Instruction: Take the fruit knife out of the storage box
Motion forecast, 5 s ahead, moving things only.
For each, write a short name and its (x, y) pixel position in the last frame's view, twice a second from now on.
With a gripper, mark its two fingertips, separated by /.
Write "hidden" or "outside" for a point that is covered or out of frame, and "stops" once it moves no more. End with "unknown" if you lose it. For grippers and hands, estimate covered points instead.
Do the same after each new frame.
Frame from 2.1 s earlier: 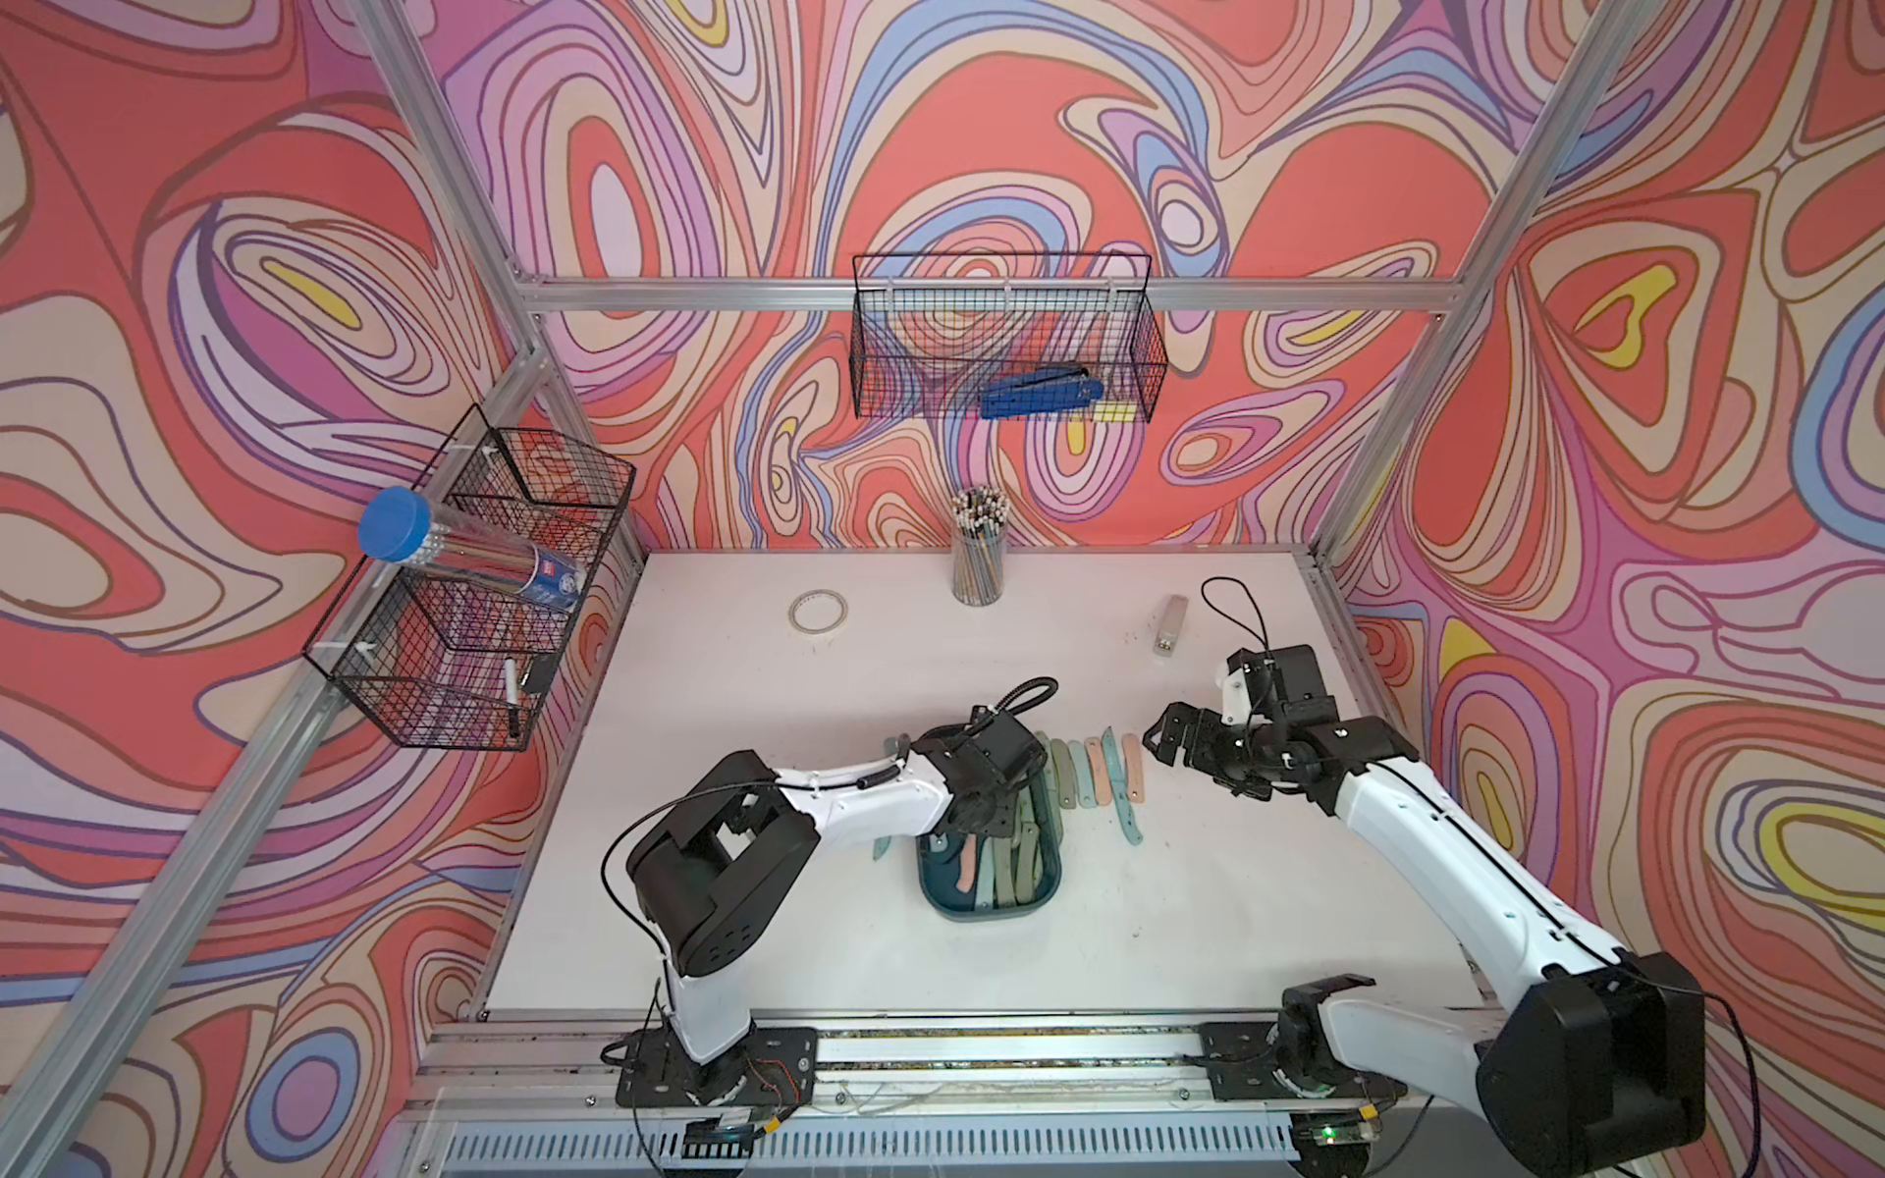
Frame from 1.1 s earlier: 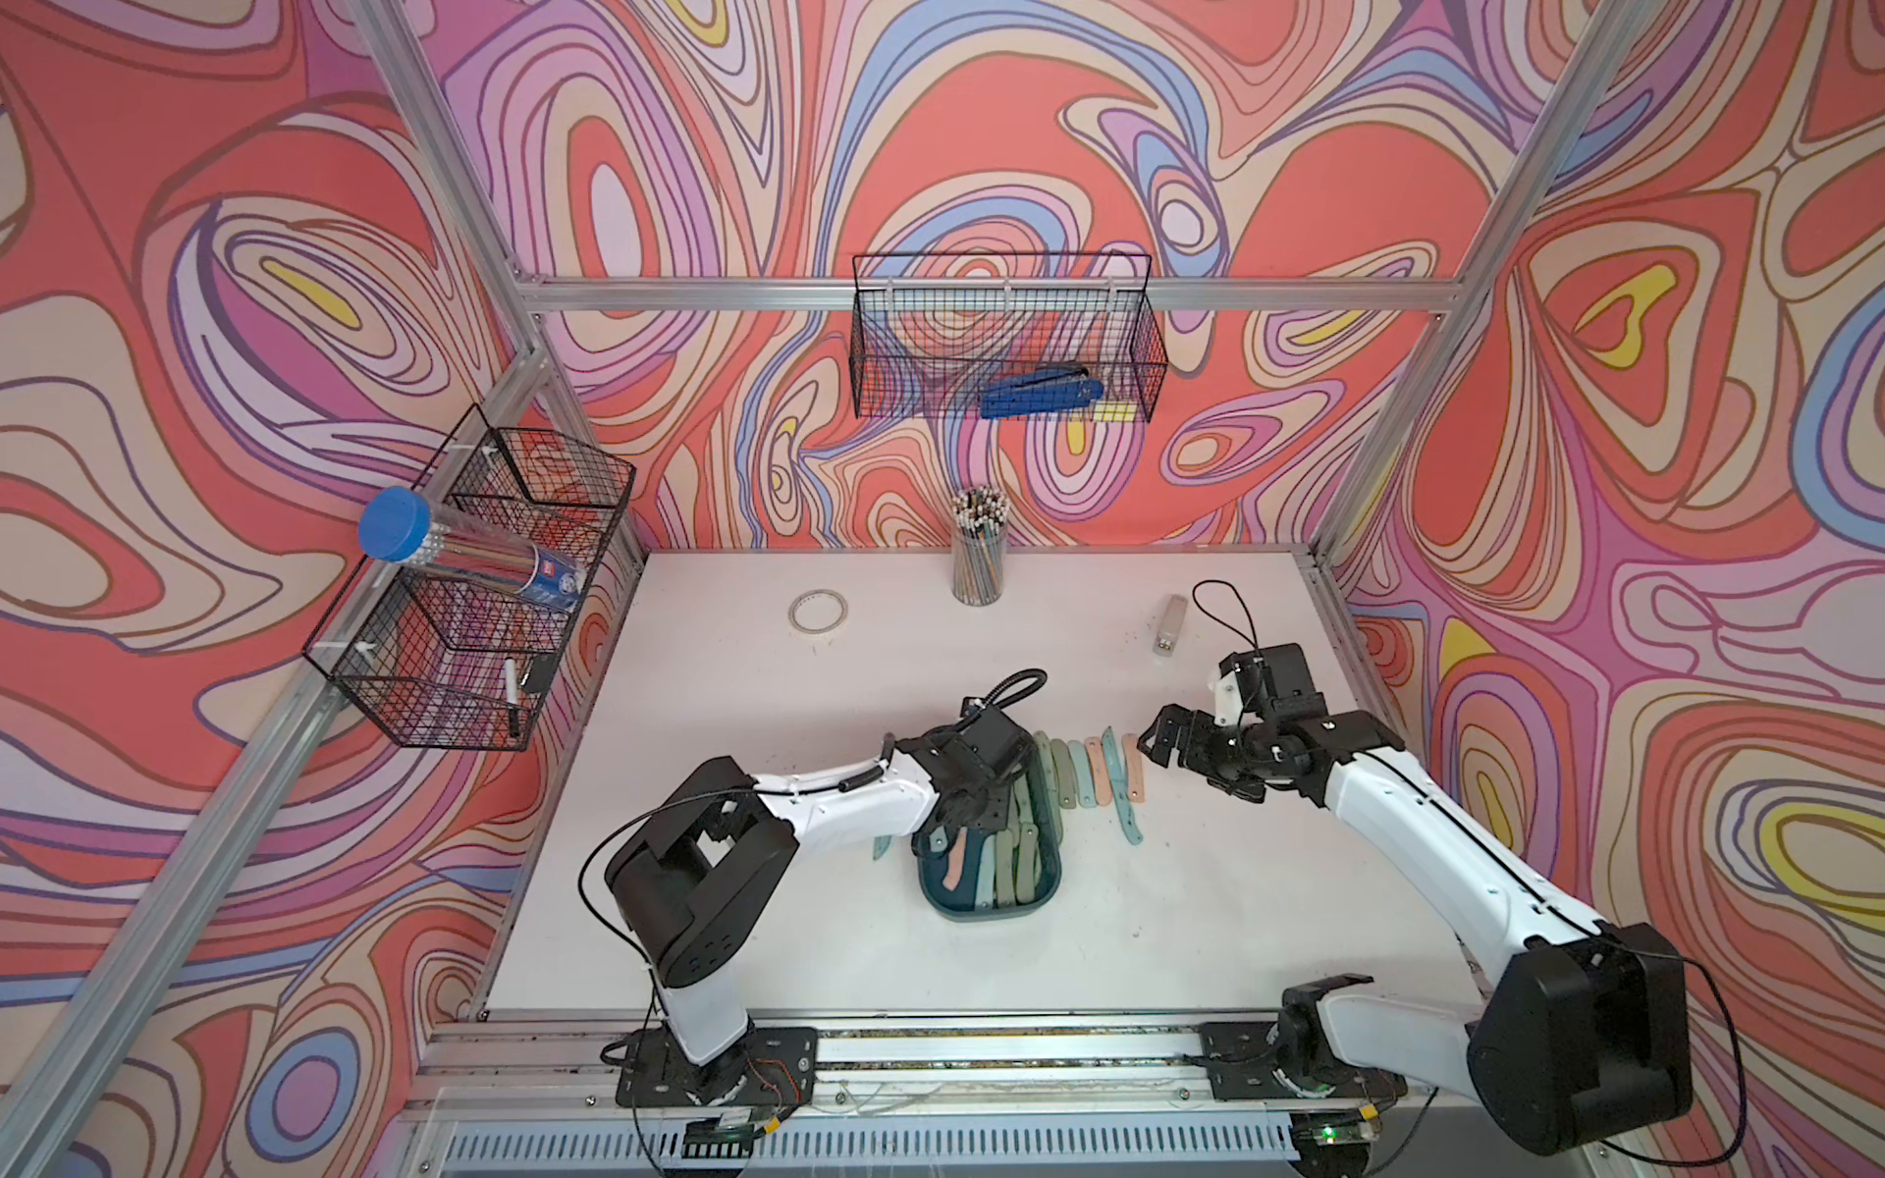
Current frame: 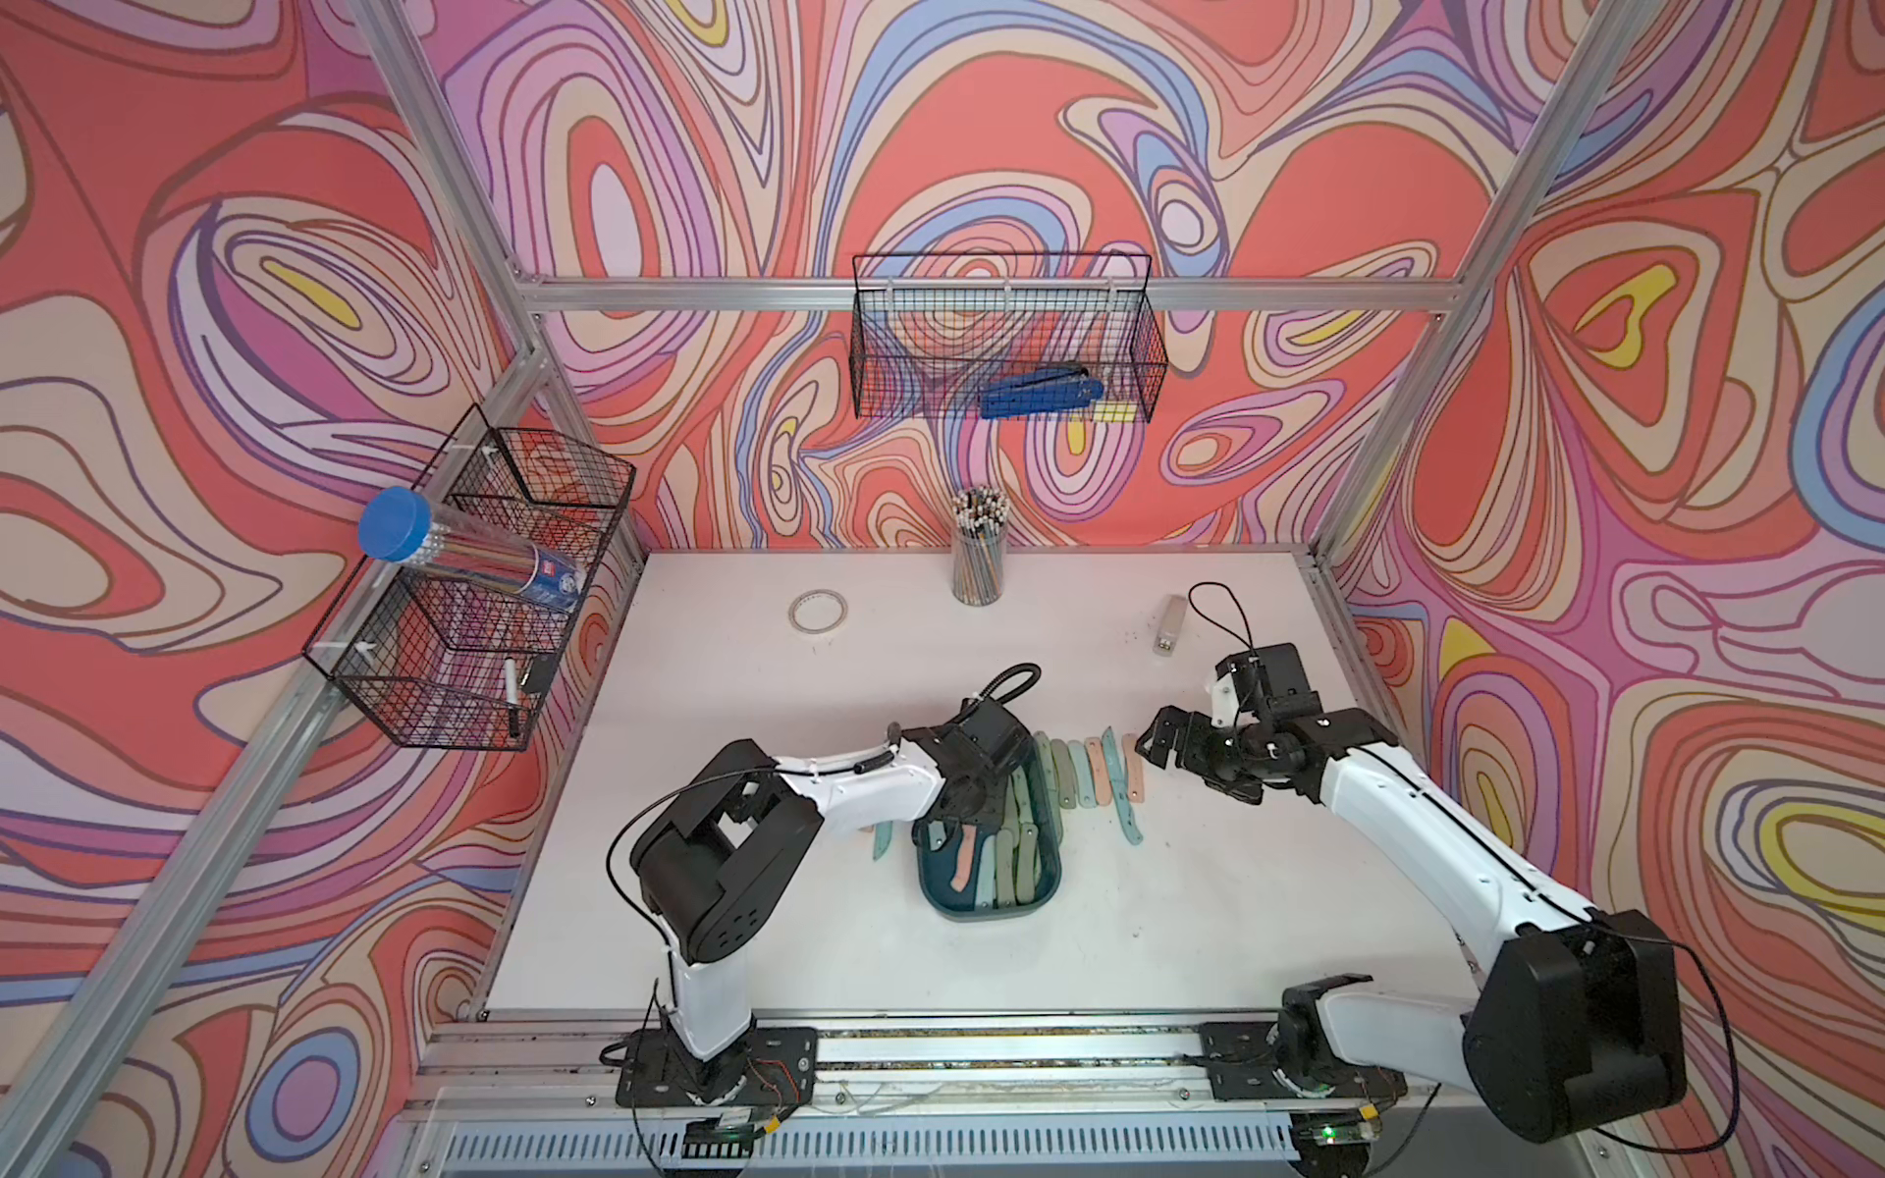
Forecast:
pink folding knife: (966, 857) (960, 851) (925, 807) (878, 798) (866, 795) hidden hidden (866, 795) hidden hidden hidden
robot's left gripper: (968, 801)/(983, 803) (966, 793)/(980, 795) (925, 742)/(942, 742) (834, 777)/(851, 774) (844, 786)/(865, 782) (861, 798)/(908, 793) (856, 790)/(896, 786) (828, 712)/(901, 709) (818, 741)/(894, 757) (844, 754)/(913, 780) (842, 753)/(912, 779)
robot's right gripper: (1138, 747)/(1201, 774) (1138, 744)/(1201, 772) (1137, 745)/(1200, 772) (1133, 748)/(1195, 776) (1132, 751)/(1193, 778) (1131, 751)/(1193, 779) (1130, 750)/(1191, 779) (1046, 737)/(1104, 741) (969, 856)/(1014, 847) (981, 884)/(1020, 879) (989, 874)/(1005, 872)

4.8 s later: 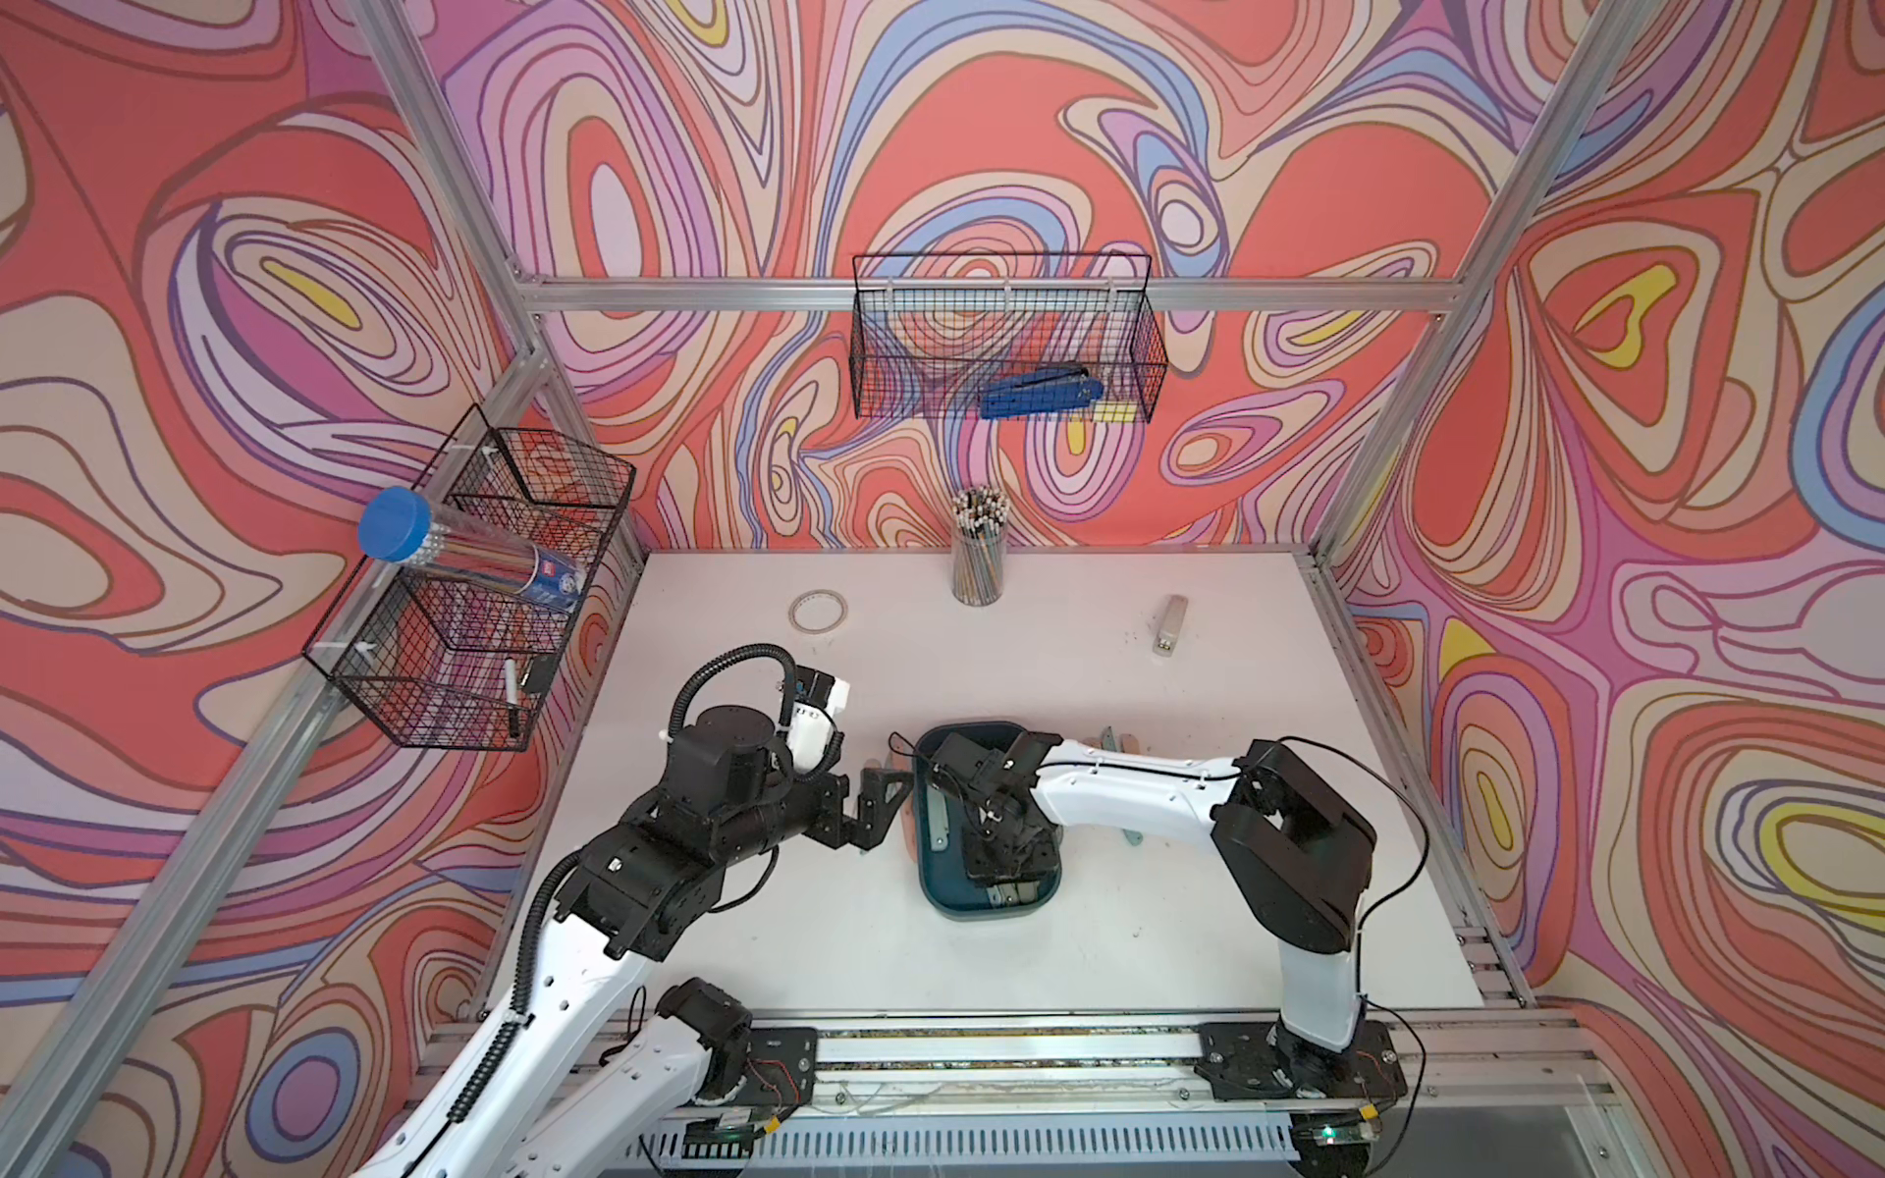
olive green folding knife: (1004, 869) (1000, 839) (997, 820) (994, 816) (993, 816) (992, 811) (991, 803) (990, 795) (1051, 786) (1155, 777) (1161, 777)
pale blue folding knife: (990, 869) (983, 841) (979, 822) (974, 816) (970, 816) (966, 815) stops
robot's right gripper: (984, 882)/(1011, 879) (983, 853)/(997, 851) (974, 821)/(991, 819) (976, 811)/(1006, 809) (983, 812)/(1001, 810) (973, 817)/(995, 815) (973, 817)/(990, 815) (975, 804)/(991, 803) (1034, 744)/(1050, 745) (1165, 767)/(1182, 770) (1149, 781)/(1165, 783)

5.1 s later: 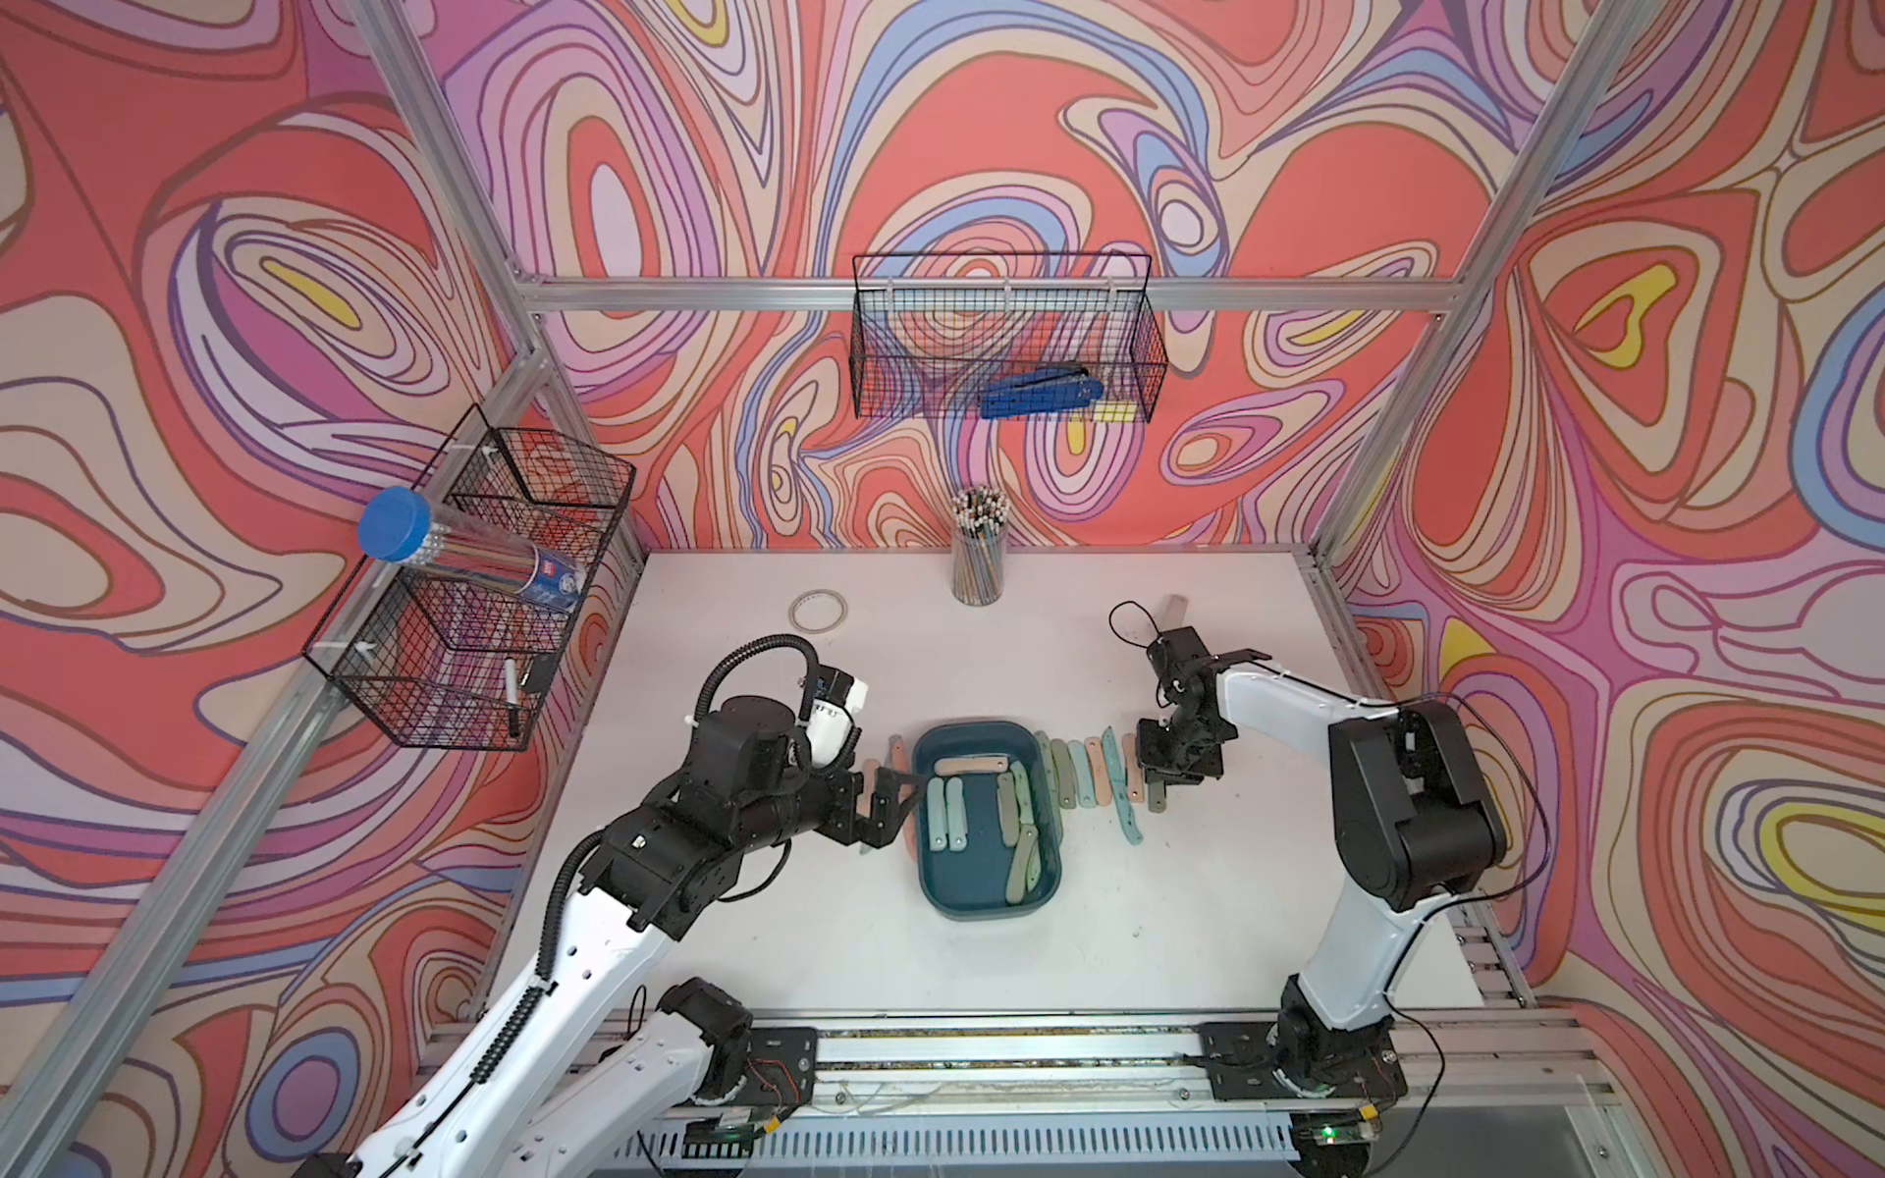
pale blue folding knife: (954, 813) (954, 813) (954, 813) (954, 813) (954, 813) (954, 813) (955, 813) (959, 813) (962, 813) (966, 813) (978, 783)
robot's right gripper: (1148, 779)/(1163, 782) (1139, 772)/(1156, 775) (1142, 744)/(1173, 749) (1121, 707)/(1189, 724) (1032, 748)/(1091, 748) (952, 810)/(994, 803) (943, 817)/(980, 810) (950, 816)/(980, 810) (957, 811)/(974, 808) (958, 808)/(975, 805) (968, 774)/(985, 772)

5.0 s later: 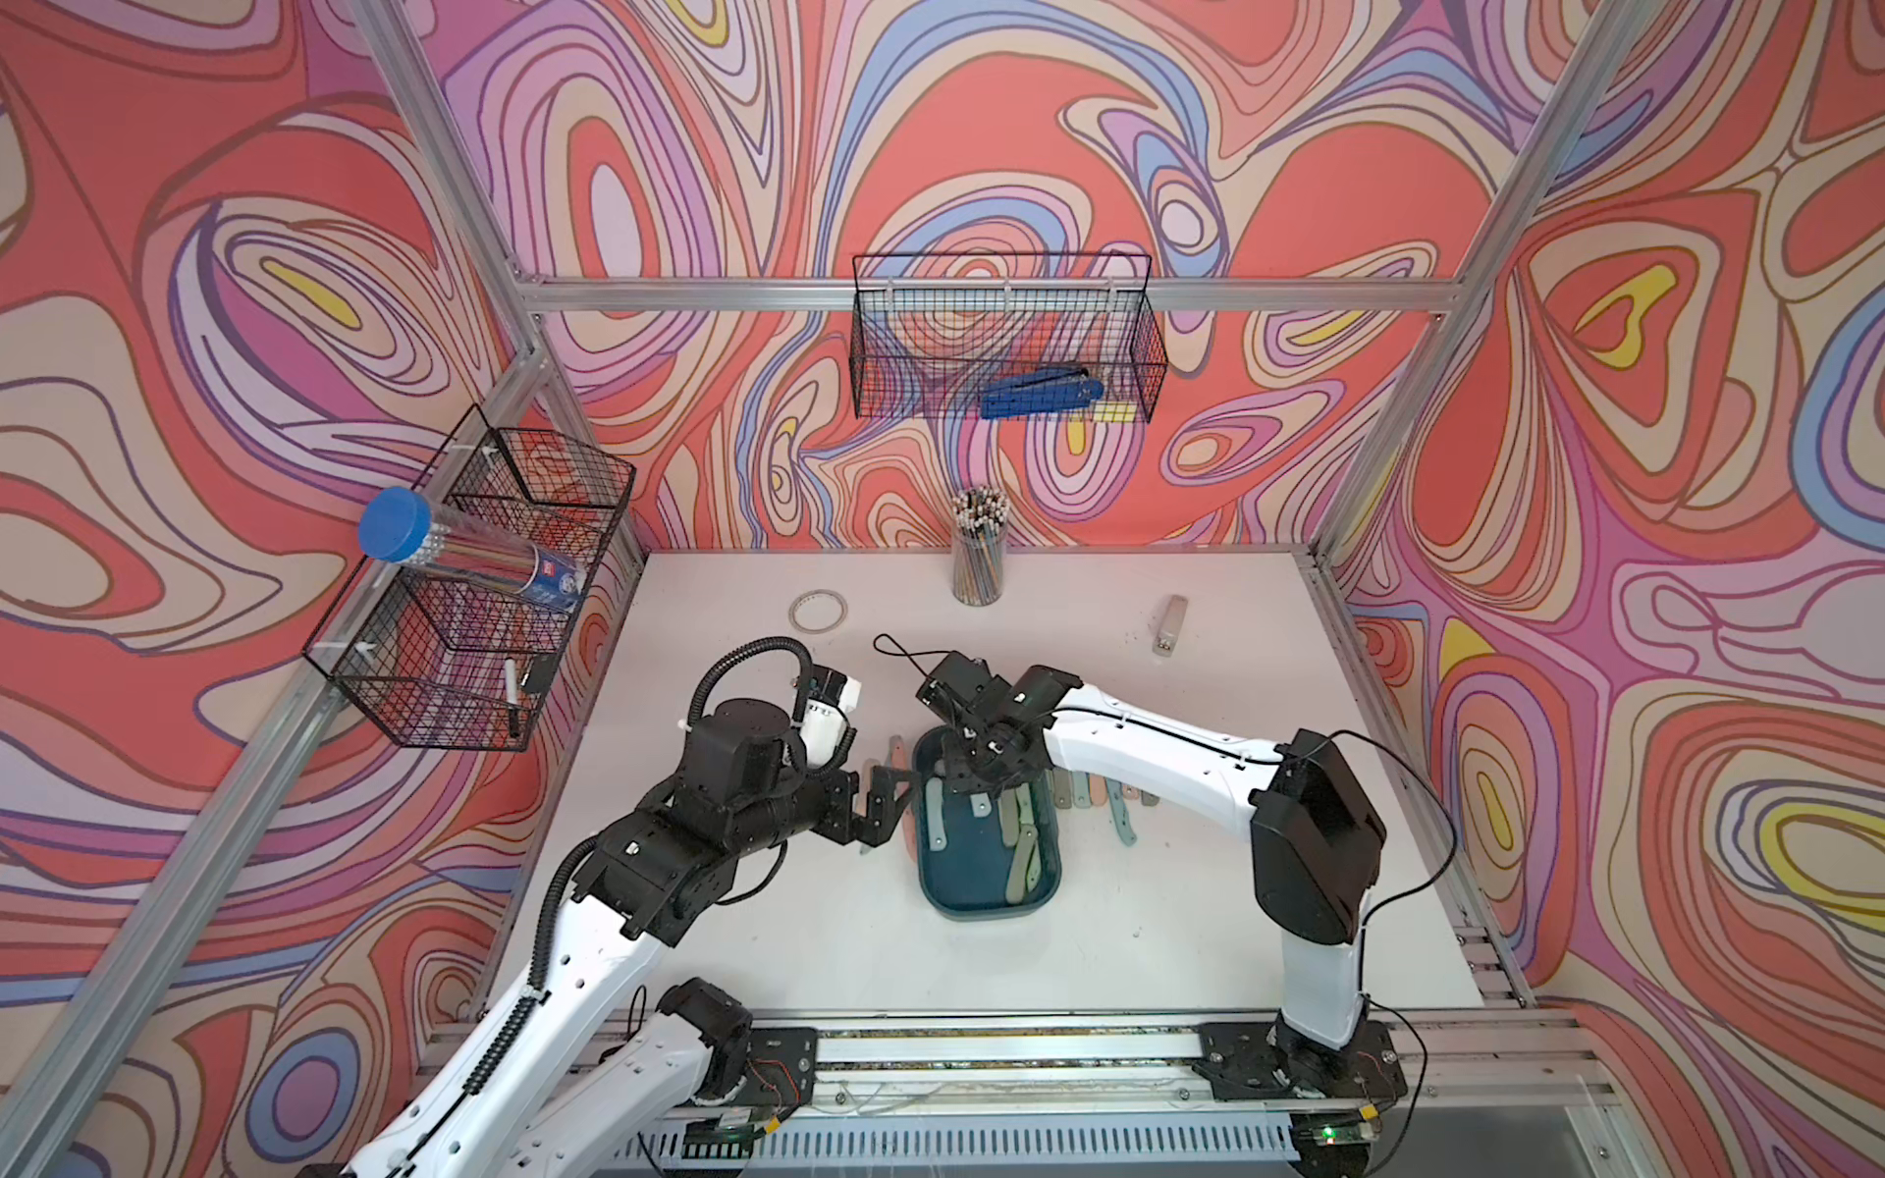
pale blue folding knife: (978, 783) (1113, 739) (1157, 754) (1181, 769) (1178, 777) (1169, 780) (1163, 780) (1163, 780) (1163, 780) hidden hidden
robot's right gripper: (968, 774)/(985, 772) (1099, 731)/(1116, 732) (1177, 753)/(1194, 756) (1174, 769)/(1191, 771) (1171, 782)/(1188, 785) (1158, 777)/(1174, 780) (1160, 769)/(1182, 773) (1105, 742)/(1134, 744) (992, 778)/(1026, 775) (934, 820)/(967, 816) (919, 817)/(951, 813)

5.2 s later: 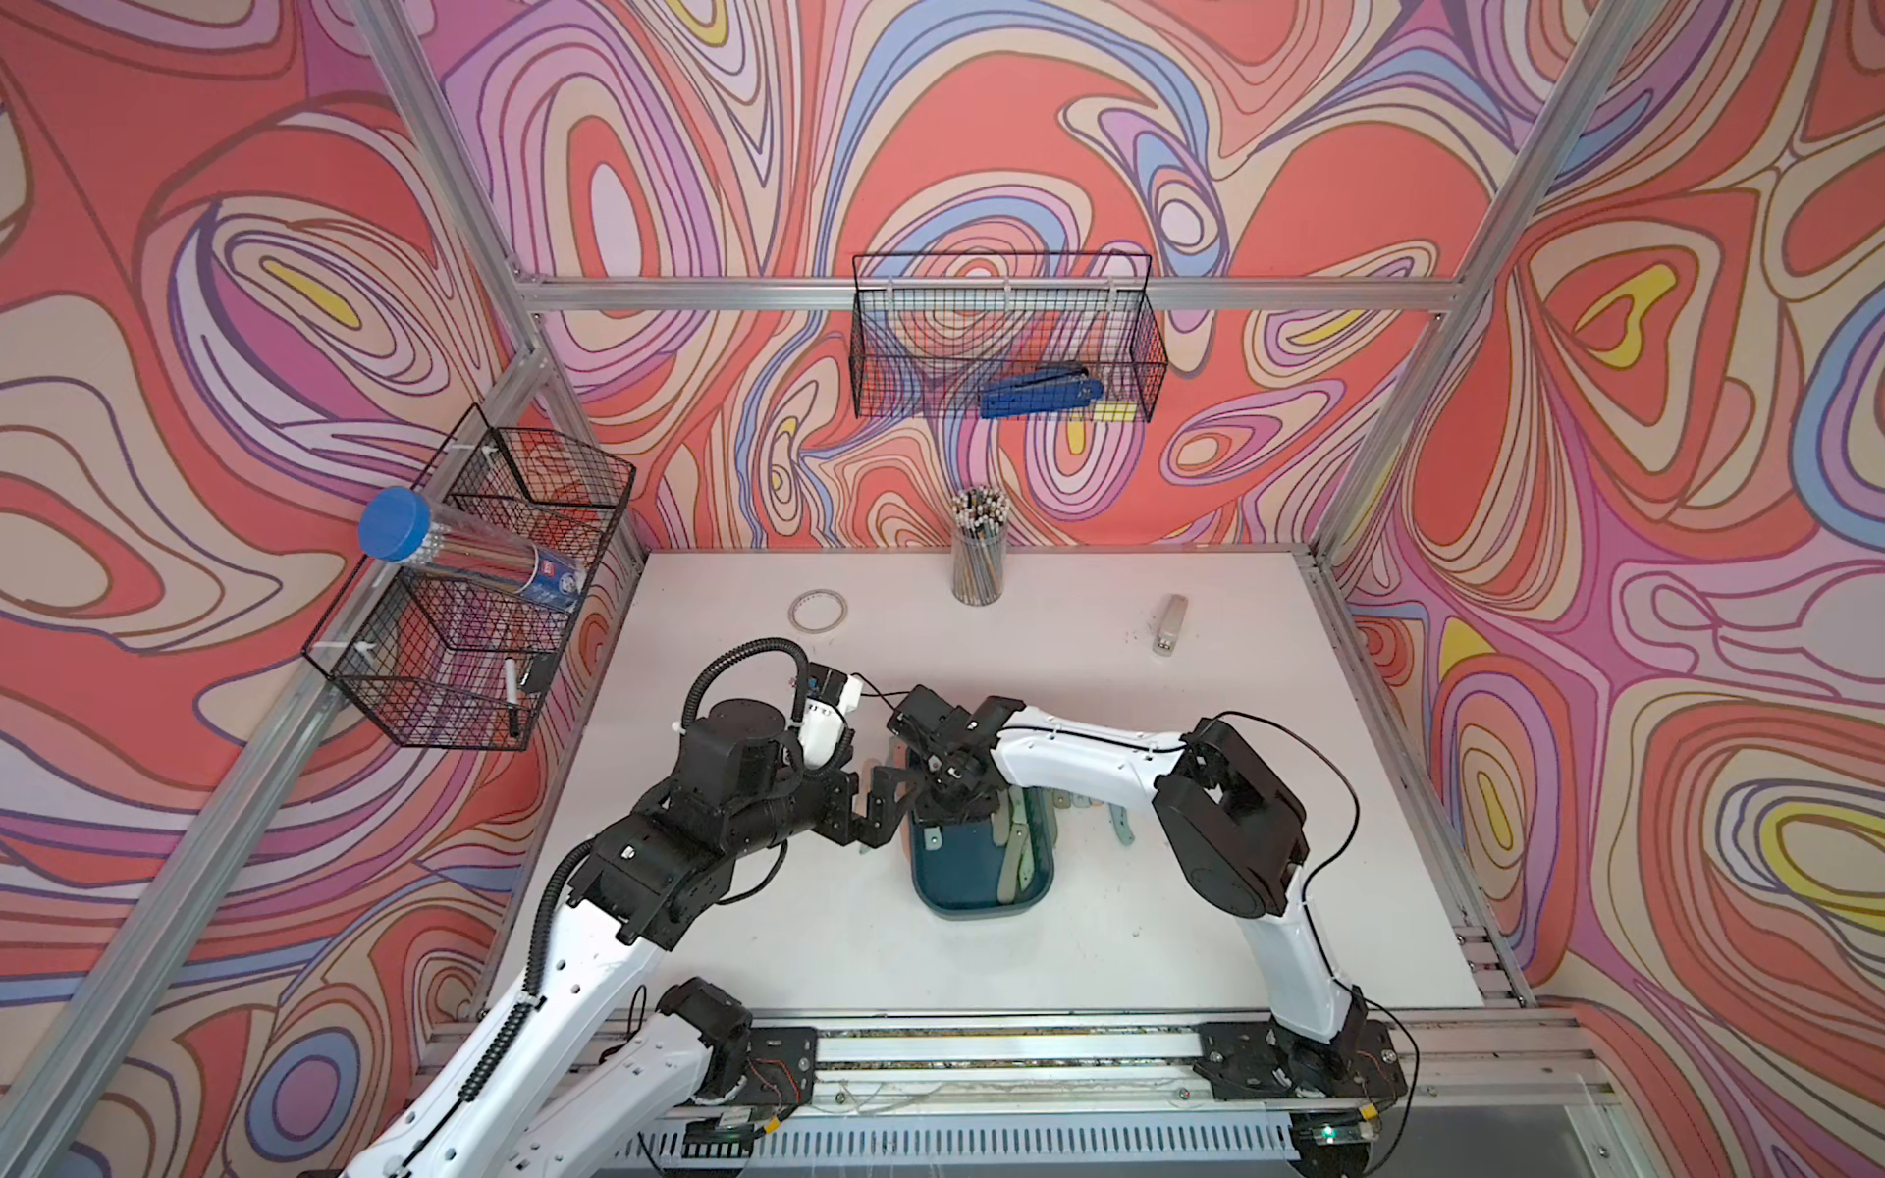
pale blue folding knife: (934, 816) (948, 812) (959, 810) (961, 803) (963, 792) (1083, 759) (1167, 753) (1191, 779) stops
robot's left gripper: (854, 752)/(923, 780) (855, 753)/(923, 780) (855, 753)/(923, 780) (854, 752)/(923, 780) (848, 749)/(918, 775) (850, 750)/(920, 776) (855, 753)/(924, 779) (855, 753)/(924, 779) (857, 755)/(926, 779) (857, 755)/(926, 779) (913, 805)/(979, 824)
robot's right gripper: (922, 817)/(952, 813) (943, 813)/(971, 809) (950, 813)/(969, 809) (951, 812)/(967, 809) (955, 791)/(972, 788) (1034, 751)/(1052, 751) (1181, 762)/(1199, 766) (1186, 787)/(1203, 790) (1175, 773)/(1191, 776) (1168, 763)/(1202, 771) (1185, 727)/(1256, 746)

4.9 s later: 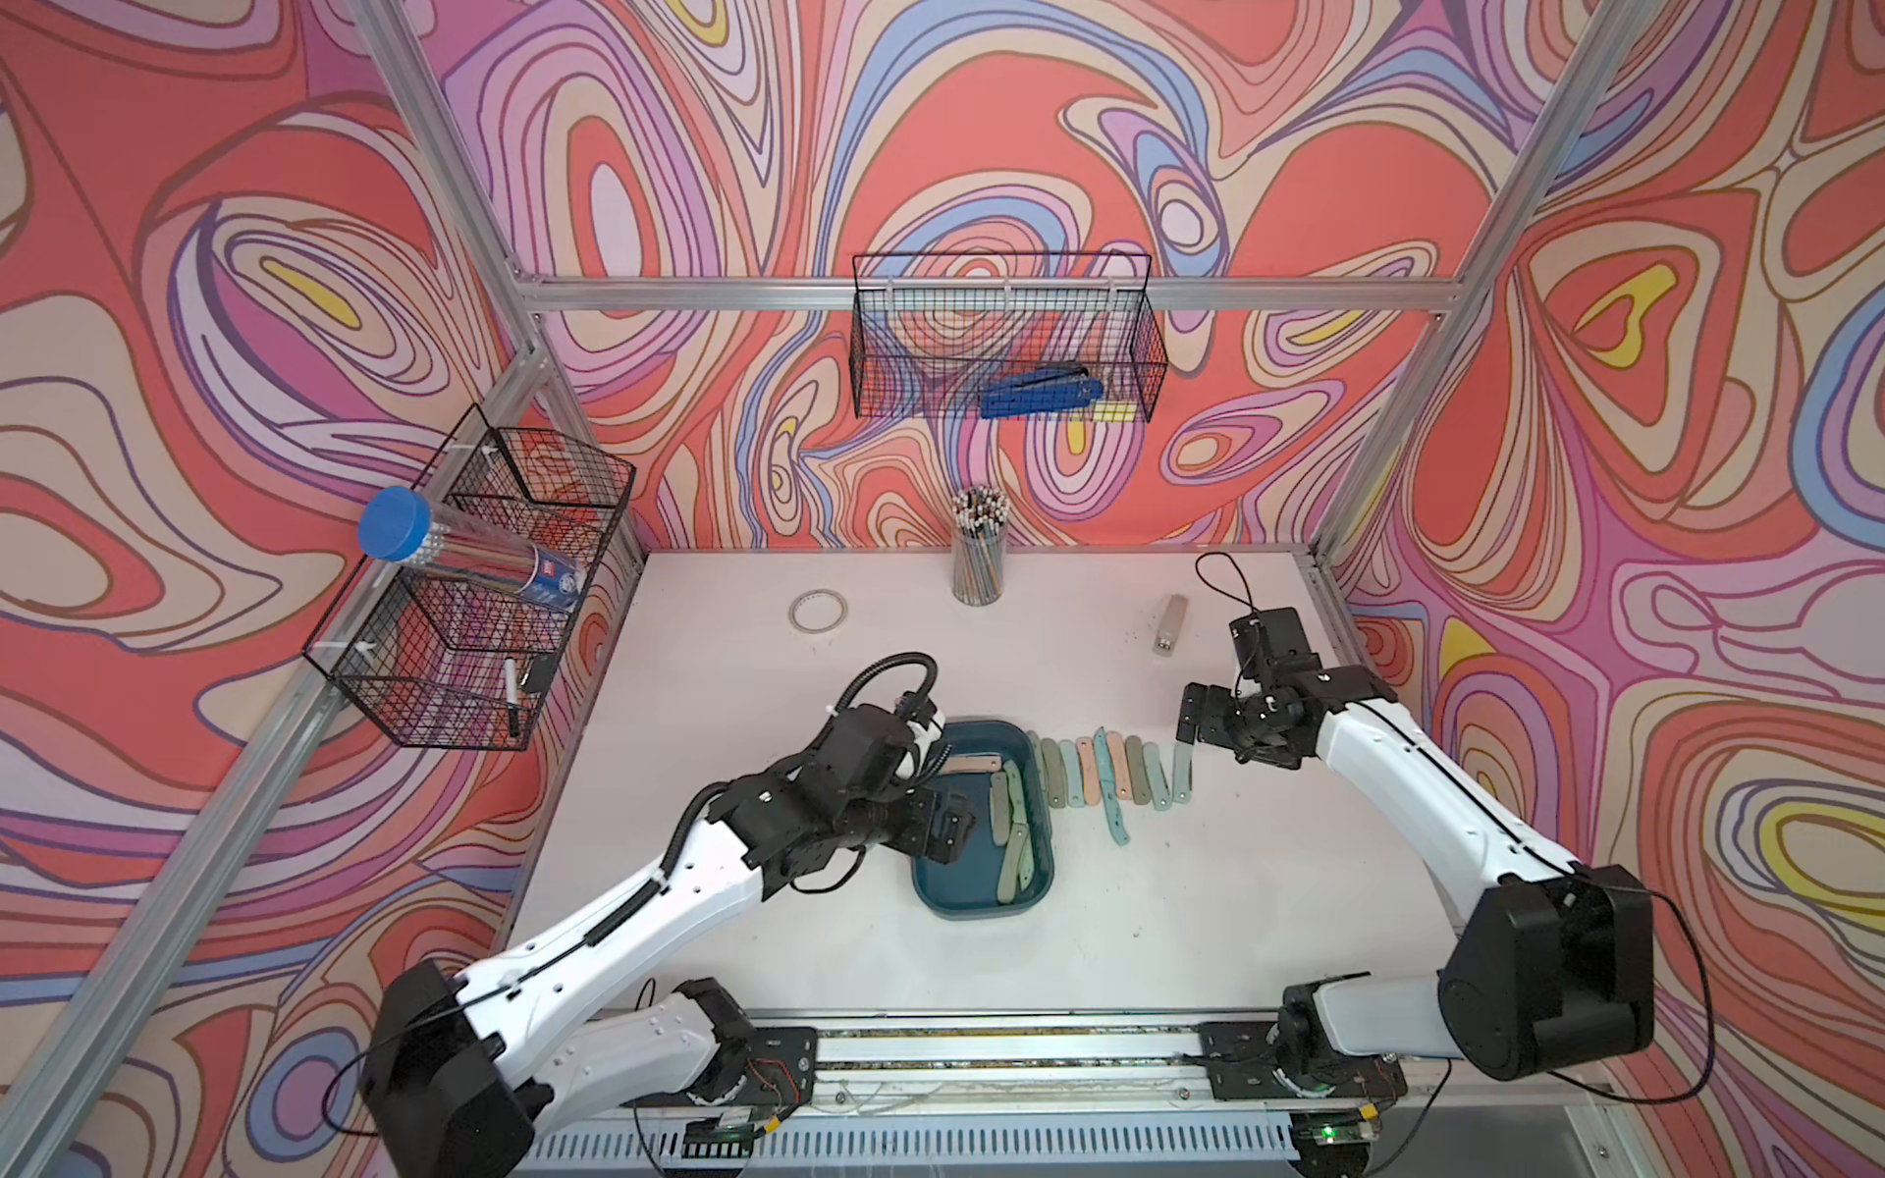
olive green folding knife: (998, 810) (998, 810) (998, 810) (997, 810) (993, 810) (987, 810) (942, 778) hidden hidden hidden (813, 798)
robot's left gripper: (907, 794)/(976, 817) (952, 804)/(999, 814) (980, 808)/(1008, 813) (978, 811)/(1009, 816) (989, 805)/(1007, 808) (982, 804)/(1000, 808) (956, 762)/(976, 765) (820, 786)/(839, 784) (827, 803)/(845, 800) (829, 790)/(869, 785) (824, 751)/(873, 743)

